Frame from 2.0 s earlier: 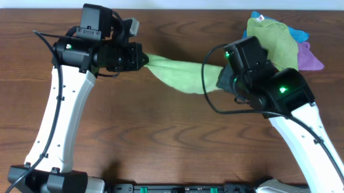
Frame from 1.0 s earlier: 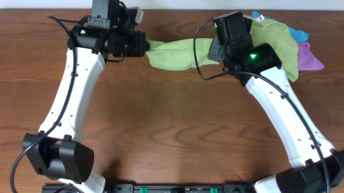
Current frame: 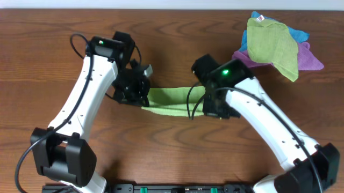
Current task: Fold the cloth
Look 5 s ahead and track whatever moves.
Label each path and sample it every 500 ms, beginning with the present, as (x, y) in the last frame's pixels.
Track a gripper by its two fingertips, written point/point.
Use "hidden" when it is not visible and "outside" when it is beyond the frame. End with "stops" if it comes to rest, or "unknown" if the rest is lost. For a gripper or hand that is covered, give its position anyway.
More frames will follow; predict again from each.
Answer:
light green square cloth: (176, 101) (179, 107) (183, 121) (183, 128) (183, 129) (183, 129) (183, 129) (183, 126) (180, 115) (178, 110) (176, 111)
robot's left gripper: (147, 106)/(148, 106) (146, 122)/(146, 122) (152, 148)/(154, 148) (145, 149)/(168, 152) (151, 116)/(173, 118) (153, 111)/(169, 112) (159, 107)/(159, 107) (158, 108)/(158, 108) (159, 94)/(160, 94) (155, 87)/(159, 86) (149, 99)/(169, 96)
robot's right gripper: (222, 114)/(222, 114) (219, 123)/(219, 123) (220, 149)/(221, 149) (204, 151)/(227, 156) (211, 118)/(211, 118) (205, 111)/(205, 111) (204, 111)/(204, 111) (203, 105)/(203, 105) (203, 95)/(203, 95) (203, 90)/(203, 90) (191, 97)/(212, 97)

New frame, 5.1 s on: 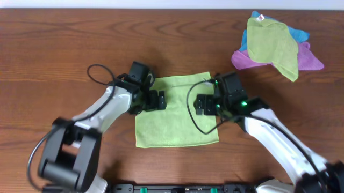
robot's left gripper: (145, 108)/(166, 105) (137, 140)/(160, 138) (133, 151)/(156, 150) (131, 140)/(154, 138) (136, 138)/(155, 136) (141, 142)/(152, 140) (142, 142)/(150, 141) (142, 142)/(150, 141) (145, 142)/(146, 142) stops
robot's right gripper: (195, 104)/(216, 106) (207, 134)/(228, 143) (206, 136)/(226, 144) (203, 130)/(221, 136) (204, 130)/(221, 136) (207, 133)/(221, 137) (213, 136)/(225, 142) (216, 142)/(222, 146) (218, 141)/(219, 141) (216, 138)/(216, 138) (216, 131)/(216, 131)

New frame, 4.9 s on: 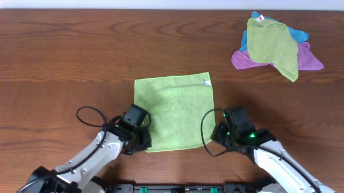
light green square cloth: (175, 112) (175, 107) (174, 103) (174, 99) (174, 96) stops
robot's left gripper: (146, 144)/(146, 144) (150, 128)/(151, 127) (147, 121)/(147, 121) (144, 110)/(145, 110) (146, 106)/(148, 106) (143, 97)/(146, 96) (140, 94)/(144, 92) (137, 84)/(142, 82) (129, 84)/(149, 77) (134, 95)/(155, 88) (148, 97)/(167, 91)
robot's right gripper: (216, 135)/(216, 135) (215, 126)/(215, 126) (214, 111)/(214, 111) (214, 98)/(214, 98) (212, 93)/(212, 93) (211, 87)/(211, 87) (210, 80)/(210, 80) (210, 73)/(210, 73) (200, 66)/(224, 67) (205, 88)/(230, 88) (199, 90)/(215, 89)

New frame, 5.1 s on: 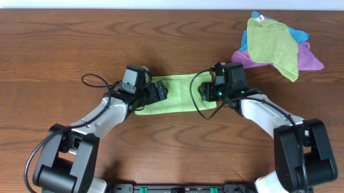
light green square cloth: (175, 94) (175, 94) (175, 94) (175, 94) (174, 94) (174, 94) (173, 94) (171, 94) (167, 94) (163, 95) (159, 95)
robot's left gripper: (148, 96)/(168, 90) (145, 92)/(165, 86) (145, 90)/(165, 84) (152, 97)/(152, 97) (150, 100)/(150, 99) (150, 100)/(150, 99) (150, 100)/(150, 100) (150, 100)/(150, 100) (152, 101)/(153, 101) (136, 97)/(158, 91) (122, 108)/(145, 102)
robot's right gripper: (199, 89)/(213, 88) (201, 89)/(215, 87) (201, 95)/(219, 93) (199, 96)/(221, 93) (199, 95)/(220, 94) (198, 99)/(210, 98) (208, 97)/(208, 97) (198, 90)/(198, 90) (185, 91)/(185, 91) (183, 91)/(183, 91) (170, 93)/(170, 93)

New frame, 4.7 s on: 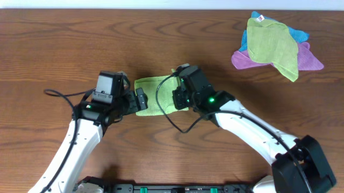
robot's left gripper: (125, 104)/(147, 97) (120, 111)/(144, 105) (118, 111)/(142, 106) (116, 111)/(141, 106) (114, 110)/(138, 105) (117, 110)/(141, 106) (113, 113)/(138, 114) (117, 111)/(142, 112) (118, 111)/(142, 111) (119, 106)/(144, 106) (133, 104)/(156, 108)
robot's right gripper: (176, 92)/(176, 92) (166, 93)/(166, 93) (157, 99)/(157, 99) (150, 97)/(152, 97) (135, 97)/(158, 89) (145, 108)/(173, 106) (179, 102)/(208, 102) (242, 101)/(272, 107) (259, 112)/(286, 123) (253, 116)/(279, 125) (246, 118)/(272, 126)

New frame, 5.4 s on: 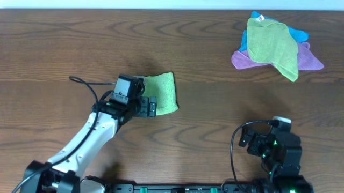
robot's left gripper: (134, 102)/(156, 104) (140, 100)/(162, 102) (142, 101)/(162, 102) (146, 102)/(154, 102) (148, 101)/(150, 101) (148, 101)/(148, 101) (146, 99)/(146, 99) (143, 100)/(144, 100) (129, 101)/(151, 102) (131, 103)/(154, 96) (134, 111)/(152, 95)

